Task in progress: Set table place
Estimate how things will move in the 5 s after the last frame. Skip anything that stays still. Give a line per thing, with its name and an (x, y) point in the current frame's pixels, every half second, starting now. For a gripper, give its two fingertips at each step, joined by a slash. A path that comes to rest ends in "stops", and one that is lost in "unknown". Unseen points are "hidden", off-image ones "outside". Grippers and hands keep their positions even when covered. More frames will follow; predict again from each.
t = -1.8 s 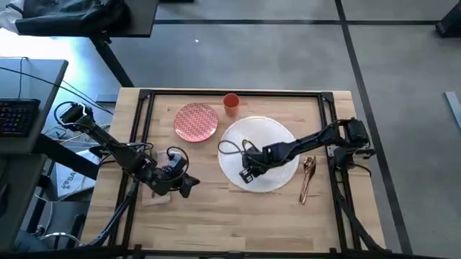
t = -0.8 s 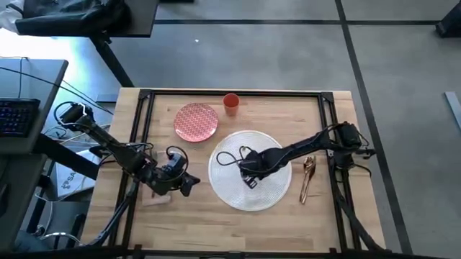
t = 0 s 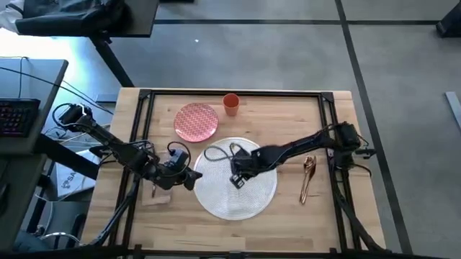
pink patterned plate: (196, 122) (196, 122) (196, 123) (196, 123) (197, 128) (197, 140) (197, 140) (197, 140) (196, 140) (194, 140) (218, 161)
left gripper: (201, 177)/(202, 174) (202, 143)/(204, 137) (201, 145)/(204, 139) (200, 148)/(204, 142) (198, 151)/(203, 146) (194, 157)/(199, 152) (190, 156)/(194, 151) (186, 156)/(191, 150) (189, 153)/(193, 148) (183, 140)/(187, 135) (175, 130)/(178, 125)
right gripper: (235, 182)/(239, 186) (255, 158)/(260, 163) (249, 154)/(254, 159) (243, 150)/(248, 156) (234, 148)/(239, 154) (220, 147)/(225, 154) (215, 137)/(218, 146) (211, 129)/(212, 138) (212, 128)/(212, 136) (210, 129)/(212, 134) (228, 144)/(230, 147)

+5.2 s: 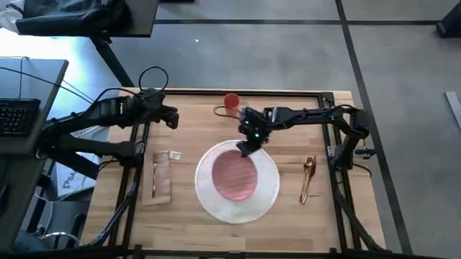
folded pale pink napkin: (157, 178) (157, 178) (157, 178) (157, 178) (157, 178) (157, 178) (157, 178) (165, 178) stops
copper fork: (154, 175) (154, 175) (154, 175) (154, 175) (154, 175) (154, 175) (154, 175) (164, 175) stops
left gripper: (174, 128)/(176, 124) (178, 130)/(181, 125) (183, 133)/(186, 127) (186, 137)/(189, 132) (180, 145)/(184, 138) (174, 155)/(178, 149) (170, 165)/(173, 161) (176, 170)/(179, 166) (180, 165)/(183, 161) stops
right gripper: (240, 153)/(243, 156) (248, 159)/(250, 162) (256, 164)/(258, 167) (261, 165)/(263, 169) (262, 162)/(266, 169) (263, 170)/(267, 176) (263, 170)/(268, 176) (256, 157)/(262, 163) (252, 125)/(257, 132) (225, 99)/(231, 104) (226, 98)/(232, 103)

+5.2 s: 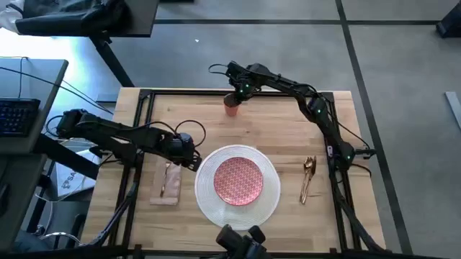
red plastic cup: (231, 104) (246, 109) (266, 127) (286, 144) (289, 149) (288, 147) (292, 138) (292, 135) (297, 129) (289, 134) (285, 138)
right gripper: (226, 101)/(231, 106) (241, 104)/(246, 108) (261, 121)/(266, 126) (280, 139)/(286, 144) (284, 144)/(290, 149) (285, 143)/(291, 149) (287, 139)/(292, 145) (283, 145)/(290, 148) (277, 140)/(284, 144) (277, 137)/(284, 141) (280, 136)/(286, 141)

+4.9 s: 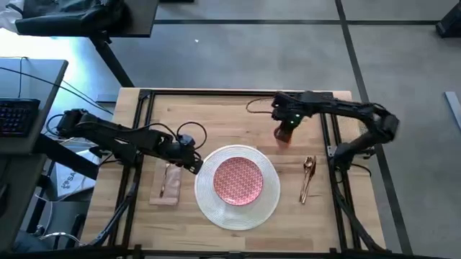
red plastic cup: (283, 137) (292, 141) stops
left gripper: (189, 171)/(193, 165) (189, 171)/(193, 165) (191, 171)/(194, 165) (191, 171)/(194, 165) (212, 151)/(214, 148) (186, 118)/(187, 116) (178, 118)/(179, 116) (178, 127)/(179, 124) (178, 135)/(179, 133) stops
right gripper: (278, 135)/(284, 140) (289, 140)/(295, 145) (290, 141)/(295, 146) (290, 140)/(296, 145) (298, 118)/(296, 126) (314, 117)/(311, 124) (317, 118)/(315, 125) (318, 118)/(316, 125) (318, 119)/(316, 124) (311, 117)/(309, 124) (303, 115)/(301, 123)

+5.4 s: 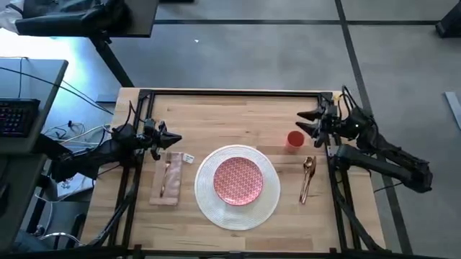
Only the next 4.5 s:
left gripper: (181, 139)/(182, 137) (181, 139)/(182, 137) (181, 139)/(182, 137) (181, 140)/(182, 137) (181, 141)/(182, 139) (181, 144)/(182, 142) (181, 148)/(182, 145) (181, 151)/(182, 149) stops
right gripper: (297, 114)/(295, 123) (297, 127)/(298, 138) (295, 135)/(296, 147) (291, 140)/(292, 151) stops

